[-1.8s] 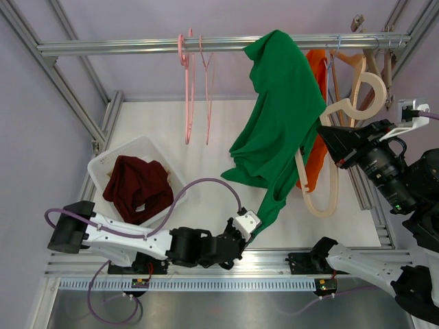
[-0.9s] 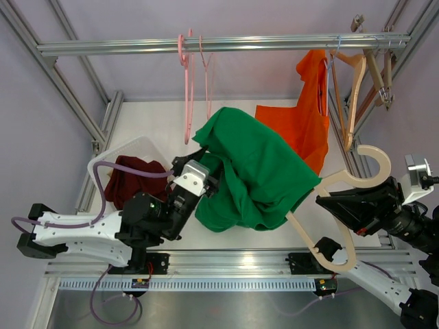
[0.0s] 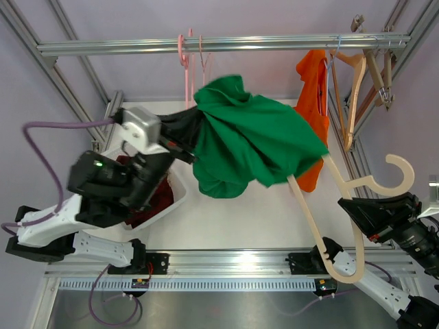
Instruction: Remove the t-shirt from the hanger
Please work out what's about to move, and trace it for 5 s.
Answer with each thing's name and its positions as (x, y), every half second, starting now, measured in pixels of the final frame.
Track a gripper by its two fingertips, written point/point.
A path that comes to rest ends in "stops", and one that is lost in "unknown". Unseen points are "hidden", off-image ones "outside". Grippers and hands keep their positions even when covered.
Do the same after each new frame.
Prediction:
green t-shirt: (252, 138) (142, 141) (140, 153) (123, 175) (133, 186) (139, 191) (141, 193) (141, 192) (139, 193) stops
beige plastic hanger: (328, 197) (331, 194) (317, 189) (299, 184) (296, 182) (290, 181) (277, 177) (265, 147) (250, 107) (241, 86) (235, 82)
robot's left gripper: (204, 104)/(205, 104) (94, 61)/(95, 61) (125, 107)/(126, 107) (87, 144)/(87, 144) (118, 149)/(118, 149) (120, 163)/(120, 163) (131, 182)/(133, 179) (120, 182)/(133, 164) (108, 170)/(128, 153) (126, 160)/(151, 158) (163, 176)/(181, 186)
robot's right gripper: (340, 196)/(340, 196) (342, 197)/(342, 197) (324, 190)/(324, 190) (304, 181)/(304, 181) (300, 179)/(300, 179) (300, 181)/(301, 181) (280, 177)/(280, 177) (270, 146)/(271, 146) (250, 98)/(250, 98) (240, 77)/(240, 77) (235, 76)/(235, 76)

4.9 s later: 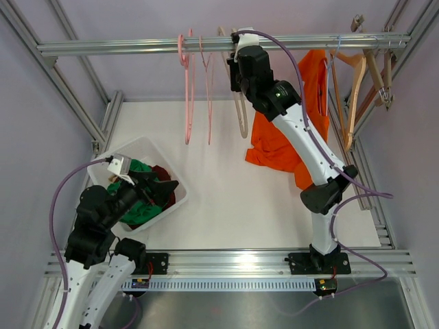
orange t-shirt: (296, 132) (296, 132) (296, 132) (296, 132) (296, 131) (291, 138) (284, 148) (283, 151) (286, 152) (284, 152) (288, 158)
blue wire hanger: (325, 86) (325, 86) (325, 86) (326, 86) (327, 86) (318, 102) (306, 122) (308, 128) (316, 130) (320, 139) (332, 160)
robot's left gripper: (158, 173)/(177, 180) (169, 180)/(186, 190) (176, 181)/(190, 194) (181, 187)/(193, 203) (183, 190)/(194, 207) (186, 182)/(197, 196) (224, 194)/(232, 217) (268, 203)/(286, 228) (292, 208)/(302, 221) (286, 240)/(286, 240) (269, 223)/(269, 224)
robot's right gripper: (235, 75)/(236, 75) (235, 88)/(244, 87) (290, 77)/(305, 77) (323, 95)/(335, 97) (325, 97)/(325, 97) (321, 88)/(321, 88) (308, 123)/(308, 123) (302, 142)/(302, 142) (309, 142)/(309, 142) (313, 138)/(313, 138) (334, 159)/(334, 159)

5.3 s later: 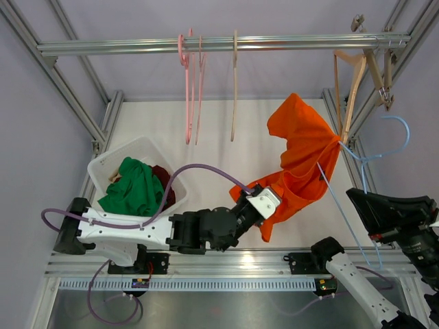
orange t-shirt: (298, 164) (286, 174) (288, 170) (268, 133) (161, 140) (147, 149) (141, 170) (141, 175) (139, 175) (129, 174) (129, 173)
blue wire hanger: (348, 177) (353, 199) (361, 207) (375, 229) (365, 211) (348, 200) (319, 164) (307, 133) (306, 111) (305, 93) (300, 91)
robot's left gripper: (271, 185)/(274, 188) (263, 132)/(282, 144) (281, 134)/(281, 134) (261, 72)/(262, 72) (123, 56)/(124, 56) (111, 92)/(111, 92) (98, 140)/(98, 140) (126, 183)/(127, 182) (113, 195)/(134, 179) (102, 190)/(126, 179) (110, 188)/(135, 178)
robot's right gripper: (350, 186)/(350, 186) (353, 216)/(353, 216) (362, 222)/(362, 222) (384, 237)/(384, 237) (367, 218)/(367, 218) (349, 201)/(349, 201) (316, 160)/(316, 160) (300, 131)/(300, 131) (303, 110)/(303, 110) (302, 93)/(302, 93) (297, 92)/(297, 92)

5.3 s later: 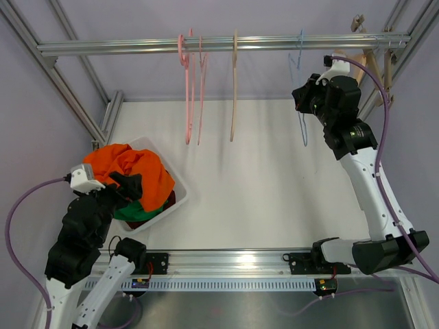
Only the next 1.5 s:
blue wire hanger: (299, 90) (296, 92) (289, 88) (285, 84)
robot's left gripper: (115, 183)/(139, 174) (137, 177)/(158, 175) (146, 176)/(165, 180) (147, 178)/(166, 185)
robot's right gripper: (296, 93)/(296, 93) (292, 99)/(300, 100) (303, 115)/(328, 116) (322, 176)/(343, 173)

